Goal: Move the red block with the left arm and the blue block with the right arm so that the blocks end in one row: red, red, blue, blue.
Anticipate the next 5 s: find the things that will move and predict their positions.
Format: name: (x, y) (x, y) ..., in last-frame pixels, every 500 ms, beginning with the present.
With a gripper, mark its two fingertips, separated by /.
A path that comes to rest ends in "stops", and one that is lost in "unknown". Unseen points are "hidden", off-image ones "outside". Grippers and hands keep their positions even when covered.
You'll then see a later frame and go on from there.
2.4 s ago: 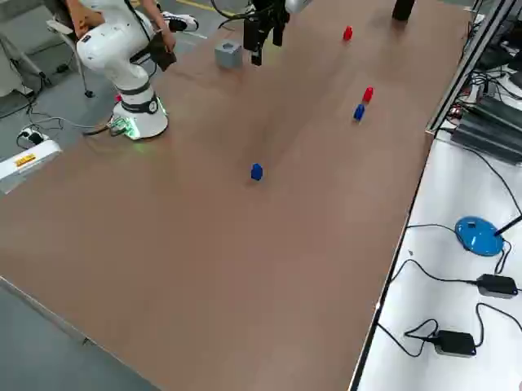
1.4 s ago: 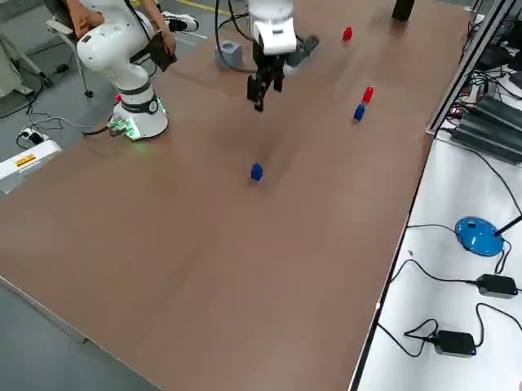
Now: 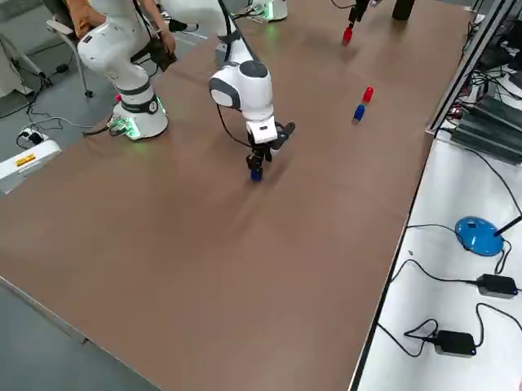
blue block: (257, 172) (257, 172) (257, 173) (257, 173) (257, 173) (260, 174) (269, 172) (285, 166) (300, 159) (309, 153) (318, 147)
red block: (347, 33) (347, 33) (350, 36) (355, 40) (360, 44) (365, 52) (370, 61) (373, 69) (375, 75) (376, 78) (376, 82)
left gripper: (255, 173)/(266, 161) (255, 172)/(262, 164) (255, 172)/(260, 166) (255, 172)/(260, 166) (255, 173)/(259, 167) (258, 174)/(262, 168) (267, 172)/(271, 167) (283, 166)/(287, 161) (298, 159)/(302, 154) (307, 153)/(311, 148) (317, 147)/(321, 142)
right gripper: (350, 29)/(358, 21) (347, 30)/(352, 26) (349, 33)/(353, 30) (354, 37)/(357, 34) (359, 42)/(362, 38) (365, 50)/(367, 46) (369, 59)/(372, 56) (372, 66)/(375, 63) (375, 72)/(377, 69) (375, 76)/(378, 73) (376, 79)/(378, 76)

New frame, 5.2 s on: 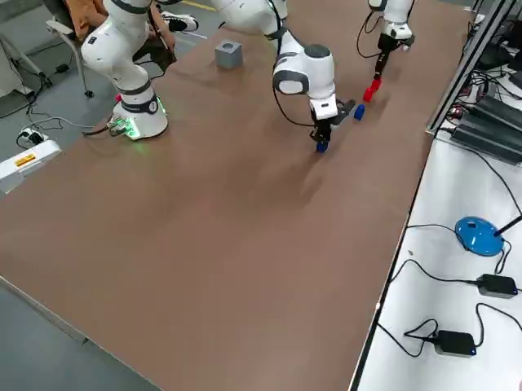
blue block: (322, 145) (328, 140) (334, 134) (340, 130) (343, 129) stops
left gripper: (321, 145)/(325, 140) (326, 139)/(330, 134) (332, 134)/(336, 129) (339, 130)/(343, 125) (341, 128)/(346, 123) (342, 127)/(348, 122) (328, 113)/(339, 104) (311, 96)/(327, 82) (282, 84)/(301, 67) (247, 76)/(266, 56) (235, 71)/(254, 49)

